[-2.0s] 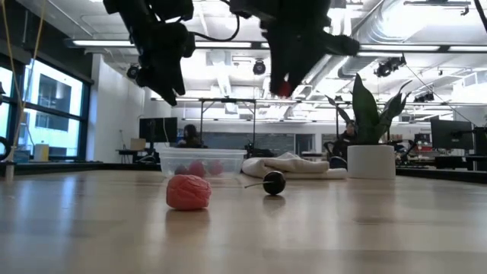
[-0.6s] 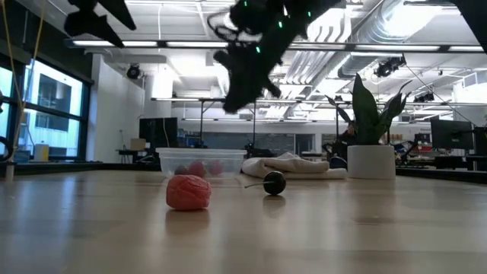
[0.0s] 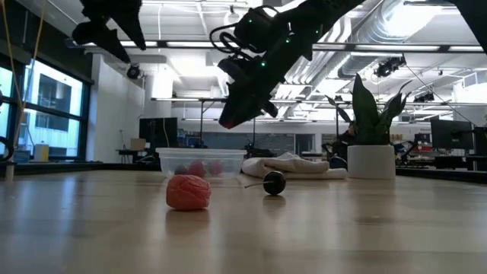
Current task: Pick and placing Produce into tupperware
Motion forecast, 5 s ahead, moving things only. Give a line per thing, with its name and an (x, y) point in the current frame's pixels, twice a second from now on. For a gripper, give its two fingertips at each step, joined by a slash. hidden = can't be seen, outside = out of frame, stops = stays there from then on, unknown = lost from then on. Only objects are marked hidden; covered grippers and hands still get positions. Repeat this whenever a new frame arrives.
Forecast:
small red fruit: (229, 123) (226, 167) (230, 169) stops
wrinkled pink-red fruit: (188, 193) (188, 193) (188, 193) (188, 193) (188, 193) (188, 193) (188, 193) (188, 166) (189, 121) (193, 87) (186, 132)
robot's left gripper: (130, 62)/(144, 50) (139, 68)/(154, 57) (154, 62)/(167, 46) (170, 88)/(183, 71) (186, 115)/(192, 87) (186, 171)/(187, 155) (185, 192)/(186, 184) (199, 206)/(210, 202) (196, 177)/(197, 175) (196, 90)/(199, 89) (194, 122)/(202, 121)
robot's right gripper: (222, 124)/(227, 127) (223, 125)/(231, 130) (247, 108)/(258, 116) (300, 64)/(307, 73) (317, 62)/(321, 69) (321, 62)/(325, 68) (323, 62)/(326, 68) (325, 63)/(328, 69) (328, 64)/(330, 70) (326, 64)/(330, 69) (323, 63)/(329, 69)

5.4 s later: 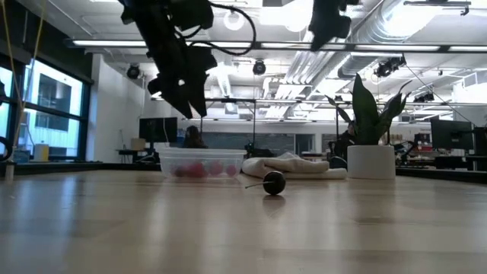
dark cherry with stem: (274, 183) (274, 183) (285, 183) (333, 185) (335, 186) (338, 186) (321, 173) (232, 122) (213, 125) (217, 146) (229, 171)
robot's left gripper: (192, 118)/(204, 116) (169, 98)/(179, 95) (160, 97)/(167, 95) (160, 97)/(169, 95) (160, 97)/(169, 95) (160, 97)/(169, 95) (160, 97)/(169, 95) (138, 66)/(149, 59) (127, 51)/(138, 43) (128, 53)/(139, 45) (134, 57)/(144, 49)
robot's right gripper: (312, 37)/(314, 54) (276, 64)/(272, 79) (283, 177)/(268, 173) (287, 181)/(272, 175) (323, 165)/(303, 163) (326, 195)/(314, 192) (301, 185)/(300, 185) (219, 101)/(219, 101) (207, 117)/(207, 117) (209, 128)/(210, 128) (205, 84)/(210, 89)

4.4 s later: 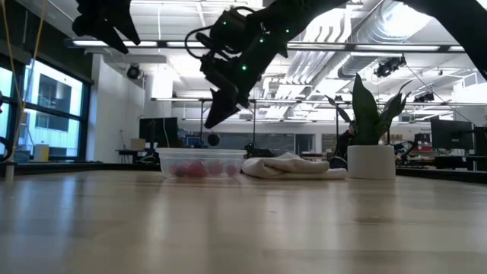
dark cherry with stem: (214, 139) (229, 171) stops
robot's left gripper: (128, 53)/(139, 45) (130, 54)/(140, 47) (142, 81)/(146, 69) (135, 86)/(135, 78) (130, 91)/(130, 86) (133, 81)/(133, 81) stops
robot's right gripper: (207, 127)/(207, 127) (205, 108)/(210, 111) outside outside outside (379, 36)/(379, 36) (373, 78)/(373, 78) stops

